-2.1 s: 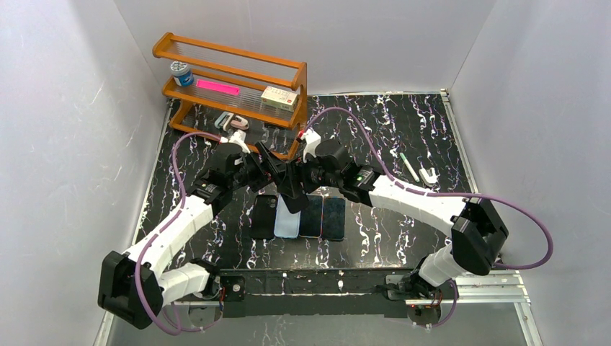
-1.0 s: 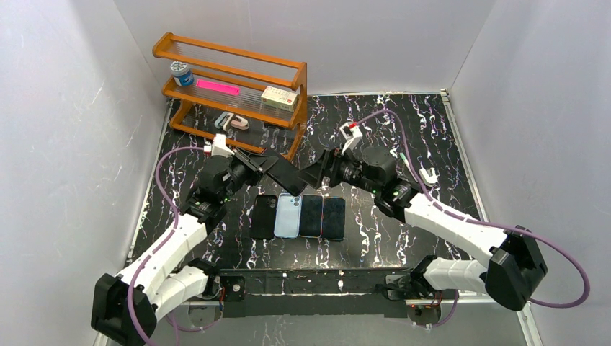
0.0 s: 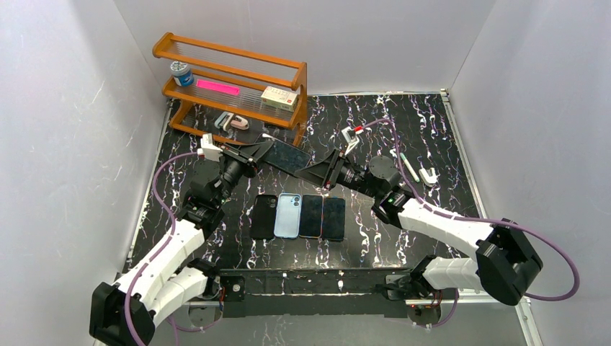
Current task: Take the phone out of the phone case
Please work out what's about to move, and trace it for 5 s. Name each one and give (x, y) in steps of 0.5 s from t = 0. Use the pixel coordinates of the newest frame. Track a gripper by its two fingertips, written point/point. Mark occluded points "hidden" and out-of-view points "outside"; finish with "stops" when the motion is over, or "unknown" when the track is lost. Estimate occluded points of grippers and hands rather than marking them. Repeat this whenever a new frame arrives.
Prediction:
dark phone with purple edge: (284, 157) (282, 153) (282, 151) (285, 156) (287, 162) (288, 169) (289, 171) (288, 168) stops
black phone case: (284, 157) (282, 153) (282, 151) (285, 156) (287, 162) (288, 169) (289, 171) (288, 168) stops
left gripper: (273, 143)/(269, 152) (270, 139)/(267, 147) (271, 137)/(267, 145) (277, 141)/(272, 148) (283, 146)/(279, 153) (290, 153)/(286, 158) (293, 155)/(289, 160) (293, 151)/(289, 157) stops
right gripper: (296, 172)/(301, 177) (293, 172)/(299, 175) (291, 179)/(298, 173) (296, 185)/(301, 178) (301, 189)/(304, 180) (306, 193)/(306, 183) (308, 196)/(308, 185) (306, 194)/(307, 182) (306, 190)/(306, 177) (307, 187)/(306, 172) (309, 185)/(310, 176)

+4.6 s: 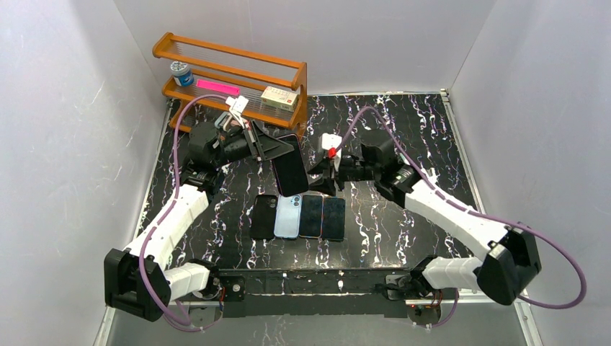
dark phone with purple edge: (289, 165) (290, 164) (292, 163) (293, 162) (292, 161) (292, 163) (298, 165) (307, 158) (312, 151) stops
black phone case: (289, 165) (290, 164) (292, 163) (293, 162) (292, 161) (292, 163) (298, 165) (307, 158) (312, 151) stops
left gripper: (293, 148)/(289, 154) (293, 147)/(290, 152) (294, 145)/(290, 151) (295, 144)/(291, 150) (293, 142)/(290, 148) (294, 143)/(290, 149) (300, 146)/(296, 152) (301, 151)/(297, 156) (298, 159)/(292, 165) (297, 167)/(291, 173) (299, 161)/(295, 167)
right gripper: (309, 186)/(308, 171) (309, 185)/(310, 177) (309, 183)/(312, 184) (312, 181)/(315, 185) (313, 180)/(316, 184) (309, 178)/(312, 182) (304, 175)/(309, 180) (309, 166)/(313, 170) (314, 159)/(318, 163) stops

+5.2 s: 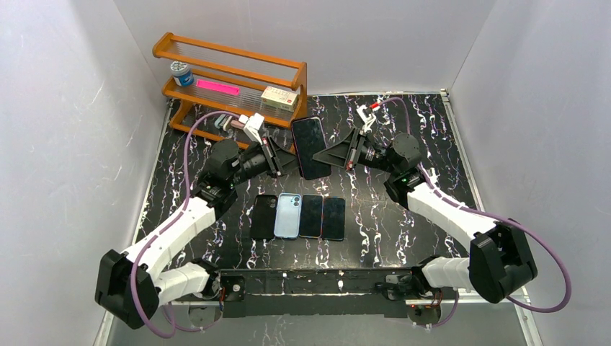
dark phone with purple edge: (310, 148) (316, 166) (342, 182) (356, 210) (355, 215) stops
black phone case: (310, 148) (293, 132) (259, 157) (240, 192) (237, 209) (236, 214) stops
left gripper: (298, 156)/(295, 162) (292, 146)/(288, 151) (256, 166)/(255, 169) (235, 196)/(239, 193) (232, 211)/(238, 207) (231, 214)/(239, 210) (225, 211)/(243, 207) (228, 209)/(253, 202) (235, 210)/(256, 204) (242, 210)/(262, 205) (251, 206)/(266, 202)
right gripper: (312, 157)/(316, 161) (318, 173)/(322, 177) (343, 186)/(348, 190) (355, 212)/(360, 215) (354, 217)/(360, 221) (352, 220)/(360, 224) (352, 218)/(366, 226) (355, 210)/(371, 225) (356, 208)/(372, 223) (361, 201)/(379, 211) (374, 194)/(391, 204)

